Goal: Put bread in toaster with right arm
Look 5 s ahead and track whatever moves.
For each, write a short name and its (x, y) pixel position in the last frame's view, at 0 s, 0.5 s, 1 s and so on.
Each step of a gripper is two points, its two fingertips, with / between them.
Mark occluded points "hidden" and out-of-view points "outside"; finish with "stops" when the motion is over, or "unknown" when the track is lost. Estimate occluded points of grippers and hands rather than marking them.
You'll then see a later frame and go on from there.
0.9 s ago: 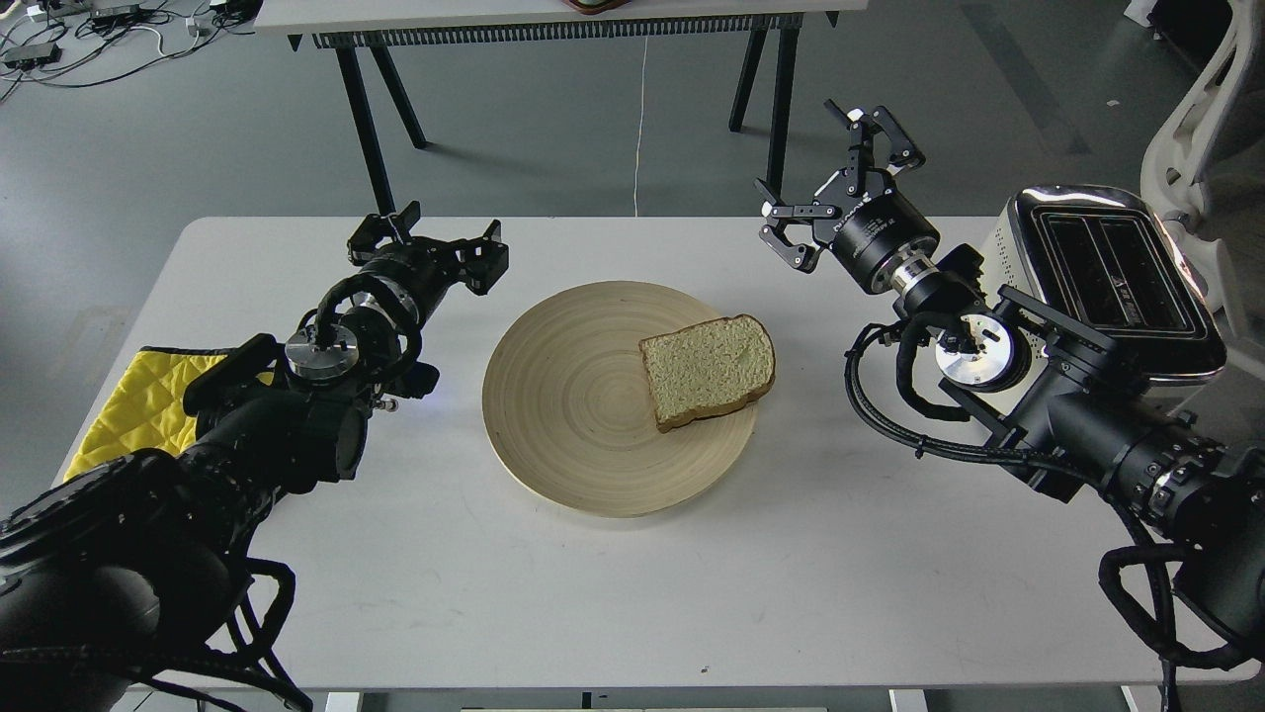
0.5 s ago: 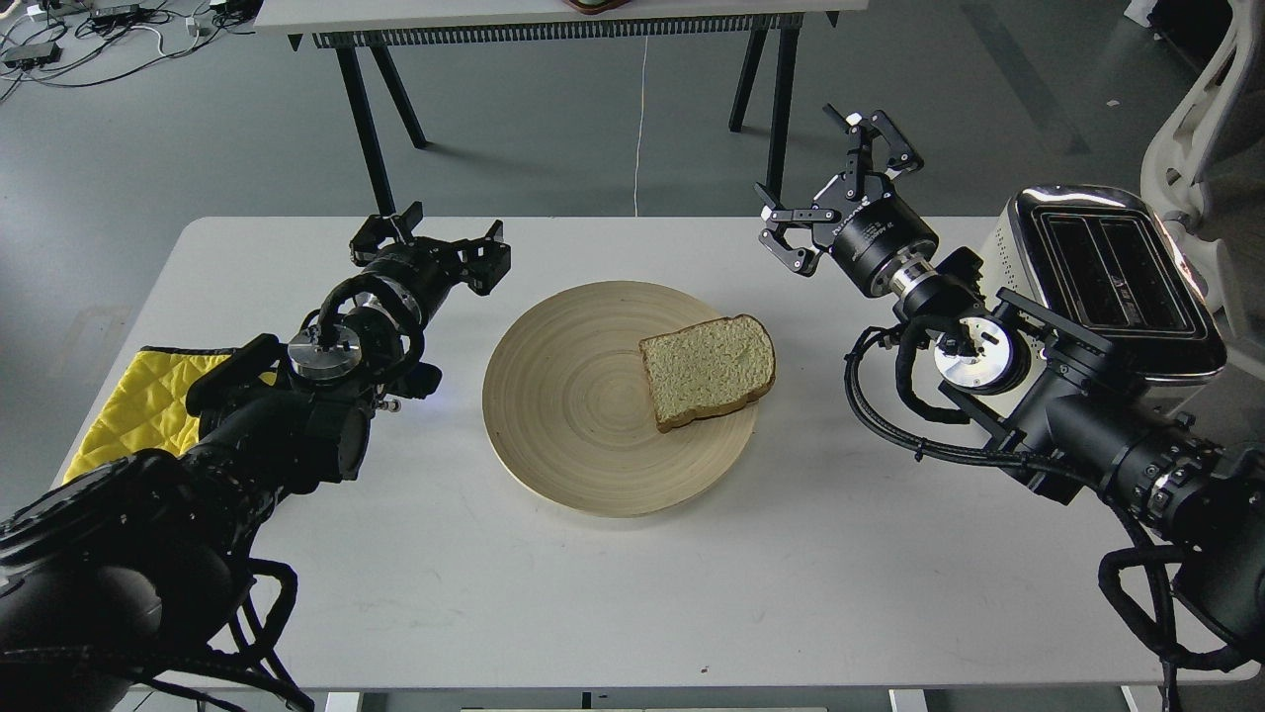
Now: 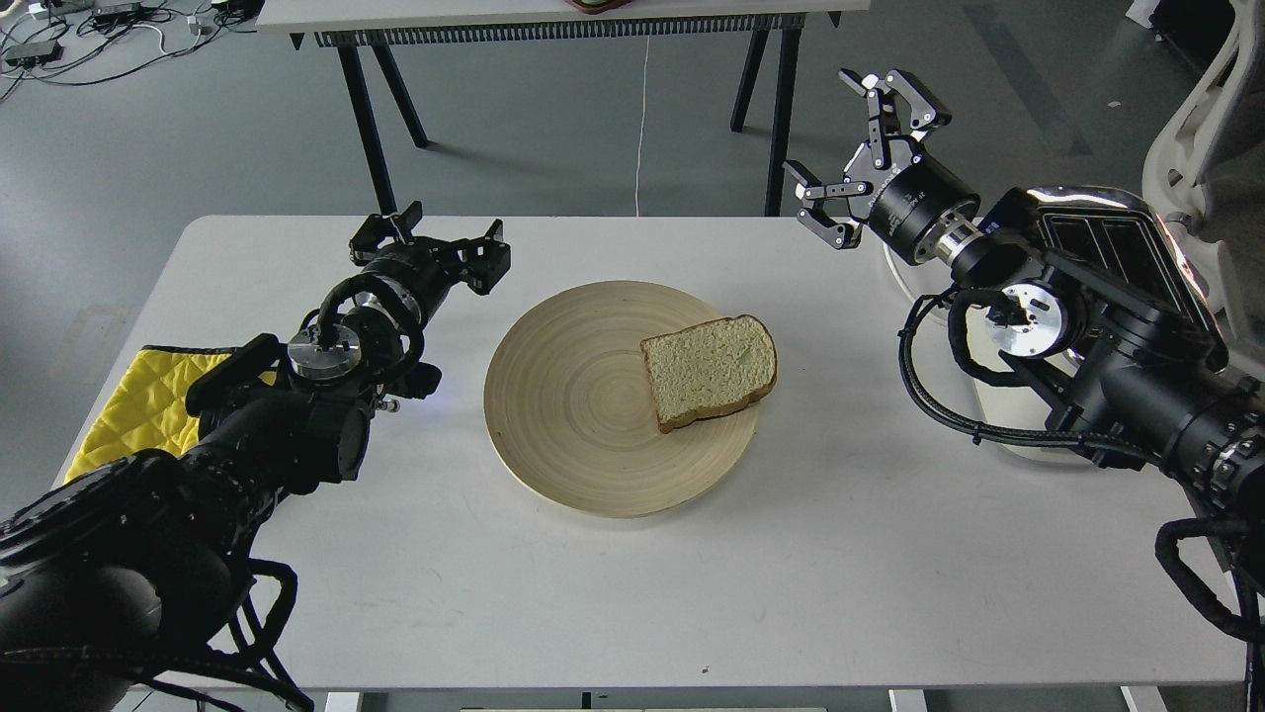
slice of bread: (708, 370) (708, 370) (708, 370) (708, 370) (708, 370) (699, 371) (694, 372) (706, 317) (751, 180) (1060, 84) (1164, 144)
robot's right gripper: (844, 80)/(793, 163) (797, 165)/(809, 233) (776, 251)/(807, 305) (749, 309)/(783, 351) (737, 323)/(763, 353) (732, 330)/(749, 350) (737, 330)/(750, 346) (751, 310)/(758, 320) (809, 113)/(814, 124) outside (1243, 87)/(1254, 94)

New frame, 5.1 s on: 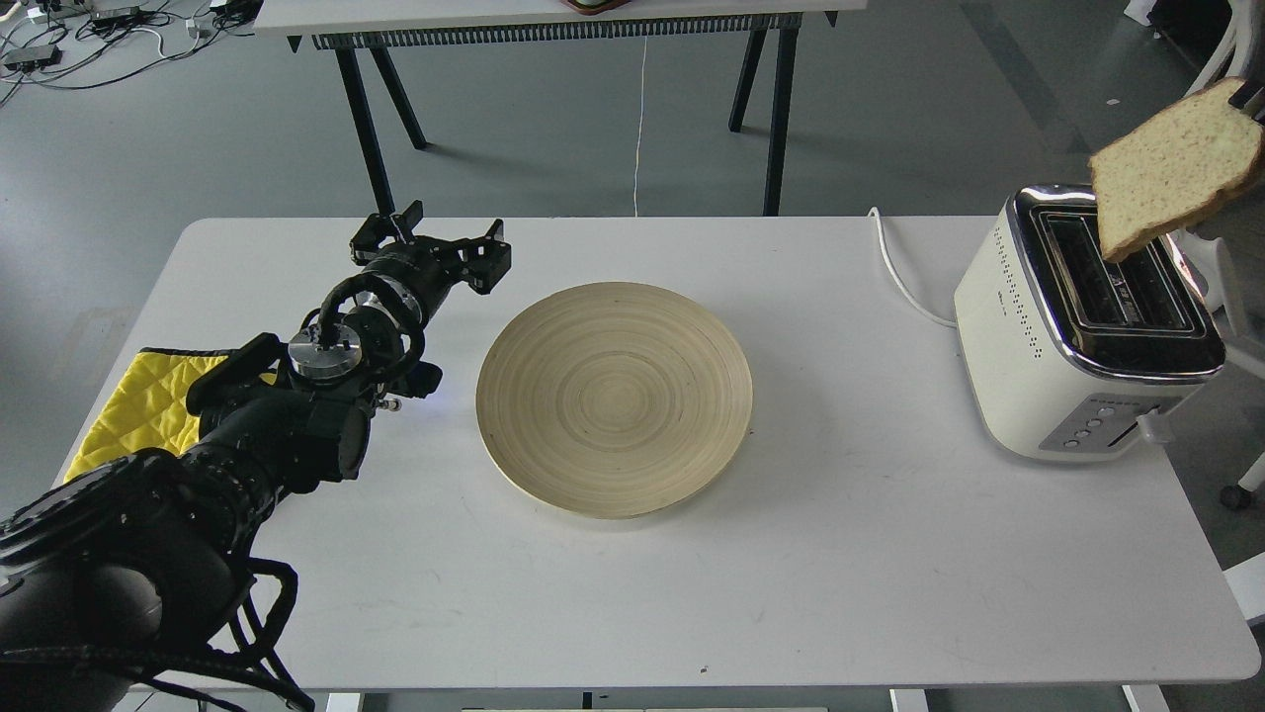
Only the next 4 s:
slice of bread: (1174, 168) (1148, 201) (1140, 215) (1170, 232) (1168, 234) (1127, 253) (1101, 259) stops
robot's right gripper: (1240, 100)/(1252, 107) (1200, 133)/(1211, 140) (1199, 152)/(1210, 159) (1236, 165)/(1247, 172) (1236, 168)/(1248, 175) (1158, 197)/(1178, 208) (1089, 193)/(1159, 230) (971, 30)/(1009, 98) (794, 97)/(757, 181)

